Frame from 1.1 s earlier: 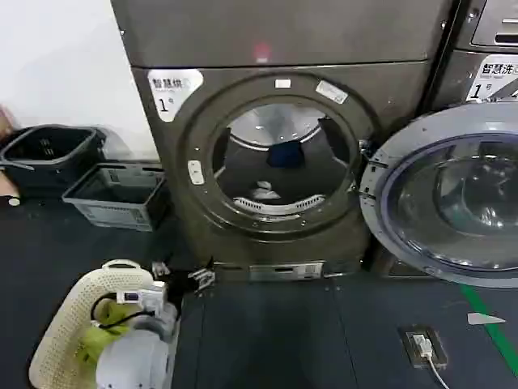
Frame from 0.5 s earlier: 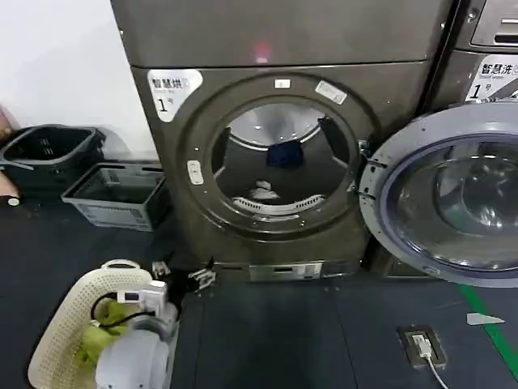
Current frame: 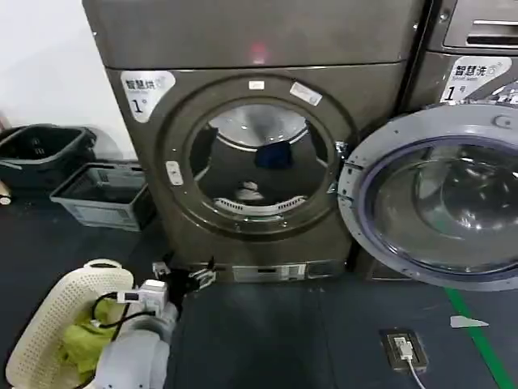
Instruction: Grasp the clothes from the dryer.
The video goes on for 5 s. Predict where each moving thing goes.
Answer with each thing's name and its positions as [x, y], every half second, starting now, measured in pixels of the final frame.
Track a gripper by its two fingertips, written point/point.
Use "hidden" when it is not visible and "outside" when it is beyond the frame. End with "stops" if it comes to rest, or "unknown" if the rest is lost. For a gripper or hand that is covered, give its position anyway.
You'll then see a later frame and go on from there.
light grey cloth: [248, 192] [235, 193] [220, 193] [206, 195] [203, 200] [202, 207] [199, 222] [196, 236] [193, 251] [191, 268] [194, 276]
robot's left gripper: [181, 257]/[212, 262] [183, 257]/[214, 262] [185, 257]/[216, 262] [186, 256]/[217, 261] [185, 257]/[216, 261] [183, 257]/[213, 261] [179, 256]/[210, 260] [178, 257]/[209, 260] [179, 257]/[210, 260] [179, 256]/[209, 259] [186, 243]/[213, 255]

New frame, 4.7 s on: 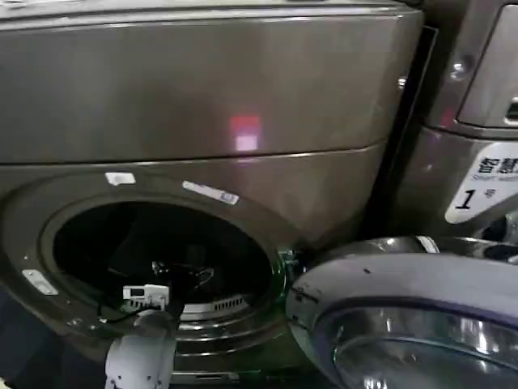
light grey cloth: [193, 276] [195, 276] [195, 276] [195, 276] [195, 276] [196, 275] [205, 270] [218, 257] [220, 243] stops
robot's left gripper: [179, 252]/[210, 256] [189, 246]/[211, 264] [213, 237]/[210, 264] [226, 250]/[218, 275] [223, 266]/[216, 291] [215, 289]/[215, 289] [222, 288]/[222, 288] [236, 235]/[236, 235] [215, 184]/[215, 184] [194, 189]/[194, 189] [191, 192]/[191, 192]

